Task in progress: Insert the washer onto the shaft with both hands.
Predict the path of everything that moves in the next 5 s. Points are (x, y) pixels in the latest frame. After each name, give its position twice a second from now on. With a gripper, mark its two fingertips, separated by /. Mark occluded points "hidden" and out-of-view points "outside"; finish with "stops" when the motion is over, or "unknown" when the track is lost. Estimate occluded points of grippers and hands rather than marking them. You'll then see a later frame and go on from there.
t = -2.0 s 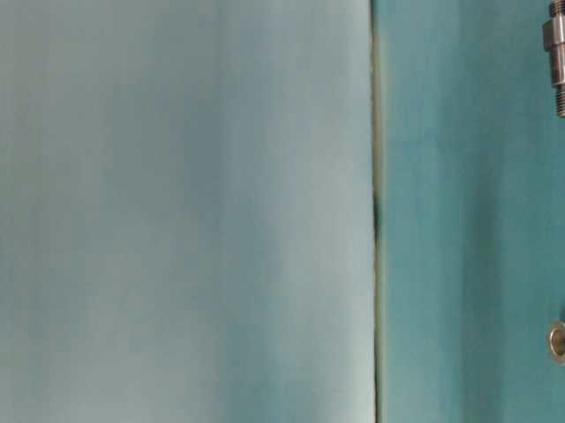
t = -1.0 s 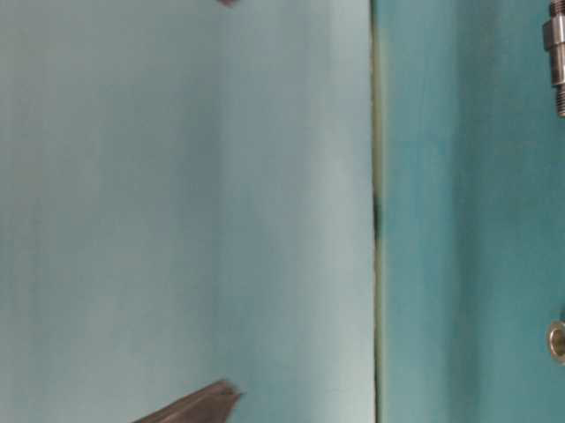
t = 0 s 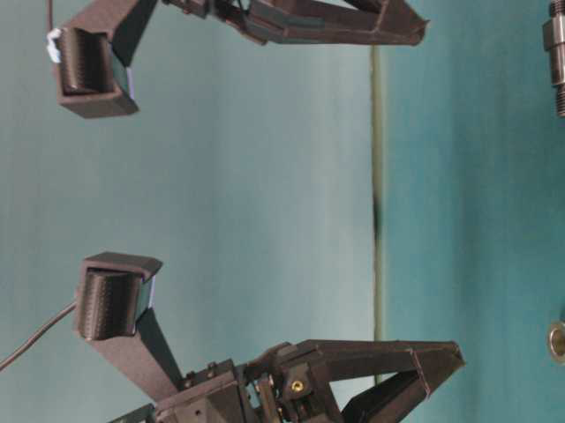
left gripper: (464, 362)/(457, 346) (468, 356)/(450, 338) (518, 353)/(475, 330) (555, 351)/(512, 328) (563, 352)/(534, 331) (563, 355)/(544, 334) (563, 357)/(553, 336) (563, 355)/(553, 334) (563, 345)/(545, 327) (563, 345)/(546, 327) (563, 345)/(553, 330)
right gripper: (428, 23)/(419, 38) (485, 20)/(441, 50) (519, 29)/(460, 63) (549, 23)/(483, 60) (562, 16)/(506, 53) (563, 16)/(526, 52) (563, 16)/(542, 51) (563, 16)/(543, 51) (563, 16)/(543, 51) (563, 16)/(544, 50) (563, 20)/(551, 46)

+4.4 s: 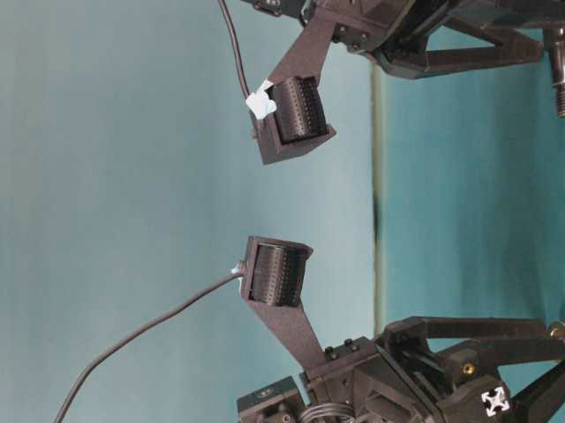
threaded steel shaft: (558, 56) (559, 56) (561, 57) (561, 57) (560, 59) (558, 61) (551, 51) (512, 52) (464, 56) (431, 52) (442, 51)
metal ring washer: (558, 342) (560, 342) (561, 341) (562, 341) (562, 341) (562, 341) (551, 338) (492, 317) (420, 290) (360, 267) (361, 238)
left gripper: (563, 345)/(545, 327) (563, 345)/(552, 329) (563, 345)/(559, 332) (563, 345)/(563, 333) (563, 345)/(563, 333) (563, 345)/(563, 333) (563, 344)/(548, 331) (509, 323)/(491, 311) (437, 295)/(423, 285) (371, 267)/(361, 259) (370, 235)/(361, 230)
right gripper: (563, 16)/(543, 51) (563, 19)/(549, 47) (563, 23)/(556, 43) (563, 25)/(560, 41) (563, 29)/(558, 43) (563, 31)/(556, 45) (562, 23)/(549, 37) (532, 24)/(516, 34) (493, 29)/(475, 34) (469, 20)/(449, 26) (484, 17)/(463, 25)

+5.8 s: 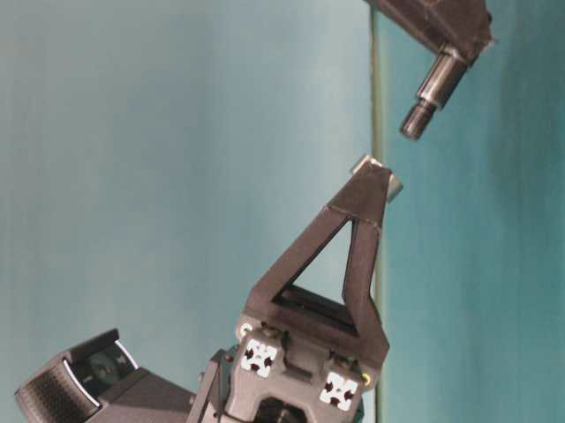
threaded steel shaft: (444, 76) (438, 84) (434, 91) (437, 91) (435, 93) (422, 101) (414, 108) (417, 108) (426, 108) (435, 107) (442, 106)
metal ring washer: (376, 178) (386, 163) (397, 148) (407, 133) (416, 120) (419, 111) (421, 106) (424, 104) (431, 102) (439, 100) (446, 98)
left gripper: (383, 169)/(376, 167) (393, 153)/(386, 152) (404, 137)/(397, 136) (414, 120)/(406, 119) (423, 105)/(415, 105) (425, 97)/(418, 97) (426, 92)/(419, 92) (425, 97)/(418, 98) (417, 134)/(406, 132) (408, 171)/(393, 166) (405, 261)/(388, 246)
right gripper: (490, 44)/(468, 52) (484, 53)/(462, 61) (480, 61)/(458, 68) (486, 60)/(463, 67) (486, 62)/(463, 69) (471, 73)/(448, 81) (462, 83)/(440, 88) (465, 82)/(443, 87) (472, 79)/(449, 84) (479, 77)/(455, 81) (486, 74)/(461, 79)

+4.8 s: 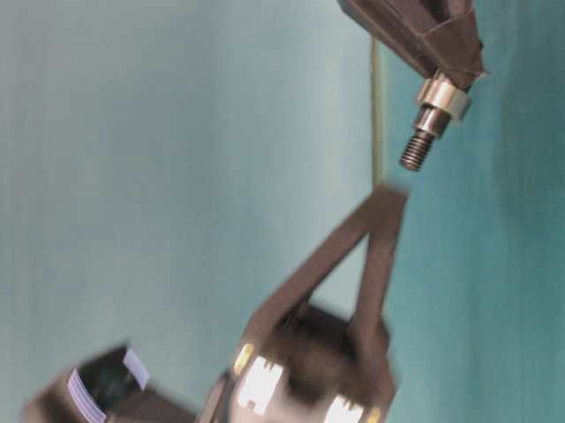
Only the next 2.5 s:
threaded steel shaft: (440, 107) (445, 105) (447, 105) (457, 103) (461, 102) (462, 102)
metal ring washer: (443, 99) (450, 97) (452, 97) (461, 93) (466, 93) (467, 93)
left gripper: (403, 191)/(387, 185) (408, 350)/(390, 324) (381, 396)/(369, 363) (369, 401)/(359, 366) stops
right gripper: (483, 75)/(458, 79) (490, 72)/(465, 78) (492, 71)/(467, 78) (499, 68)/(475, 75) (504, 66)/(480, 74) (505, 65)/(480, 74)

